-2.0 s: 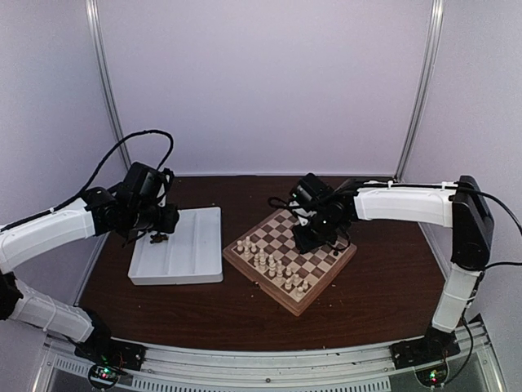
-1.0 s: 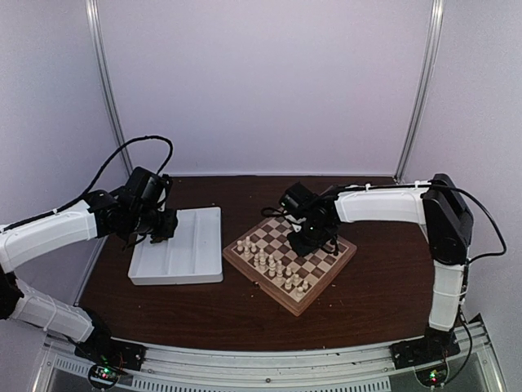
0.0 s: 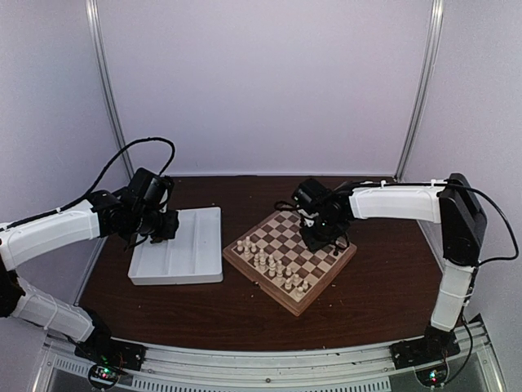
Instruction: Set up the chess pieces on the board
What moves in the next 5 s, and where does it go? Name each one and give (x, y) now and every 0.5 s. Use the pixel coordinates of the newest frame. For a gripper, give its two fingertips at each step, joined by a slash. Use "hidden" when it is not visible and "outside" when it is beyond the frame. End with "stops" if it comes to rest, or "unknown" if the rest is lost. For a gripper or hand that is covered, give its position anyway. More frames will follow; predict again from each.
dark chess rook: hidden hidden hidden hidden hidden hidden hidden (162, 238) (161, 236) (158, 246) (159, 248)
dark chess pawn: hidden hidden hidden hidden hidden hidden hidden (155, 240) (157, 241) (154, 251) (157, 254)
robot's left gripper: (163, 222)/(177, 224) (164, 223)/(178, 225) (165, 223)/(179, 225) (165, 223)/(179, 225) (164, 223)/(179, 225) (163, 223)/(177, 224) (152, 233)/(163, 233) (150, 238)/(161, 238) (156, 236)/(163, 236) (153, 248)/(160, 248) (156, 252)/(160, 251)
robot's right gripper: (314, 243)/(317, 242) (325, 243)/(328, 242) (326, 244)/(330, 242) (326, 245)/(330, 243) (325, 246)/(332, 243) (324, 236)/(332, 232) (319, 219)/(327, 215) (319, 219)/(327, 215) (319, 219)/(327, 215) (318, 218)/(326, 215) (315, 223)/(323, 219)

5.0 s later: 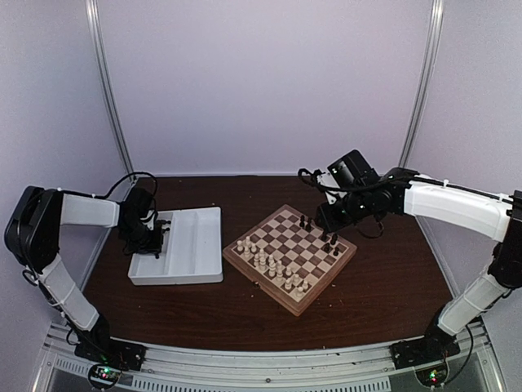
dark chess rook: (159, 248) (166, 242) (175, 236) (192, 234) (199, 239) stops
dark chess pawn: (157, 254) (164, 249) (173, 246) (190, 246) (195, 250) stops
robot's left gripper: (156, 251)/(160, 250) (155, 245)/(159, 244) (174, 238)/(177, 238) (194, 240)/(196, 241) (199, 242)/(201, 244) (200, 244)/(202, 246) (198, 241)/(202, 246) (193, 244)/(199, 251) (197, 250)/(200, 254) stops
robot's right gripper: (316, 222)/(324, 219) (292, 228)/(299, 225) (259, 232)/(267, 229) (217, 232)/(227, 232) (203, 233)/(214, 236) (197, 236)/(205, 239) (199, 235)/(201, 237) (200, 234)/(203, 235) (200, 229)/(202, 230) (200, 229)/(202, 230) (200, 230)/(206, 232)

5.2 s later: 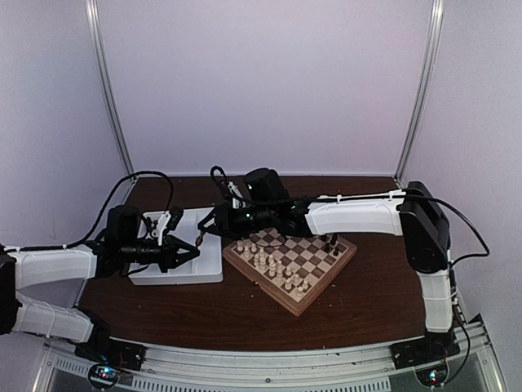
dark chess rook: (200, 239) (201, 240) (201, 240) (201, 240) (207, 236) (216, 229) (223, 224) hidden hidden hidden hidden
dark chess pawn: (197, 248) (198, 249) (199, 249) (199, 248) (199, 248) (199, 248) (199, 247) (197, 246) (196, 237) (190, 238) (185, 239)
robot's left gripper: (197, 251)/(198, 252) (198, 252)/(199, 253) (199, 253)/(200, 254) (199, 252)/(200, 254) (199, 252)/(200, 254) (199, 253)/(200, 254) (199, 253)/(200, 254) (198, 252)/(199, 254) (196, 240)/(197, 242) (187, 248)/(189, 249) (185, 244)/(187, 245)
robot's right gripper: (199, 227)/(208, 231) (202, 232)/(209, 234) (202, 232)/(208, 234) (202, 233)/(207, 234) (201, 233)/(207, 234) (203, 234)/(206, 235) (236, 211)/(239, 212) (321, 209)/(325, 209) (354, 216)/(357, 215) (363, 218)/(366, 218) (347, 231)/(350, 230)

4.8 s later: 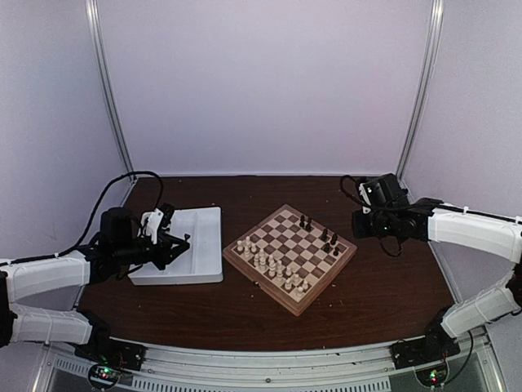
robot's left gripper: (186, 244)/(188, 245) (185, 243)/(186, 245) (184, 243)/(186, 244) (184, 243)/(186, 244) (184, 242)/(186, 244) (184, 242)/(186, 244) (184, 242)/(186, 244) (182, 242)/(183, 243) (185, 244)/(186, 245) (195, 251)/(195, 251) (196, 254)/(197, 253)
robot's right gripper: (354, 222)/(358, 222) (343, 235)/(347, 234) (343, 241)/(346, 241) (341, 240)/(344, 239) (341, 241)/(345, 240) (340, 242)/(347, 241) (344, 227)/(354, 226) (308, 226)/(320, 219) (225, 251)/(237, 227) (196, 260)/(202, 235) (193, 263)/(197, 241)

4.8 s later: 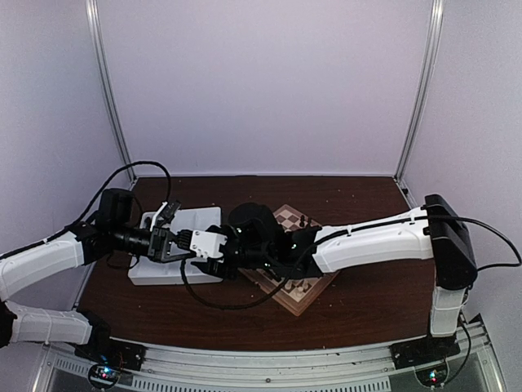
robot's left gripper: (196, 253)/(197, 253) (197, 255)/(197, 254) (196, 261)/(197, 260) (196, 264)/(197, 263) (198, 263)/(198, 263) (198, 265)/(199, 265) (190, 252)/(195, 252) (180, 233)/(185, 234) (185, 230)/(189, 231) (191, 233)/(194, 234) (196, 233)/(197, 233)
robot's right gripper: (193, 263)/(198, 241) (192, 268)/(196, 242) (198, 268)/(199, 251) (203, 265)/(203, 255) (202, 271)/(202, 253) (202, 264)/(202, 258) (201, 265)/(202, 260) (196, 253)/(198, 248) (195, 244)/(198, 239) (196, 239)/(199, 234) (199, 239)/(202, 234)

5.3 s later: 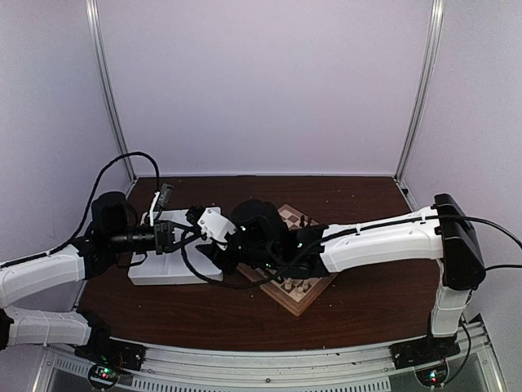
dark chess pawn: hidden (245, 231) (285, 236) (297, 241) (298, 246) (298, 247) (298, 247) (298, 247) (298, 247) hidden hidden
robot's left gripper: (200, 233)/(200, 233) (232, 226)/(233, 226) (282, 231)/(284, 232) (296, 237)/(298, 238) (299, 244)/(301, 245) (295, 242)/(303, 249) (280, 216)/(292, 225) (216, 221)/(229, 229) (175, 228)/(191, 234) stops
robot's right gripper: (199, 246)/(209, 231) (254, 232)/(271, 211) (335, 210)/(359, 201) (359, 214)/(384, 209) (365, 216)/(390, 211) (364, 216)/(389, 211) (346, 225)/(364, 220) (306, 225)/(317, 221) (290, 239)/(300, 233) (294, 244)/(301, 240) (297, 248)/(300, 246)

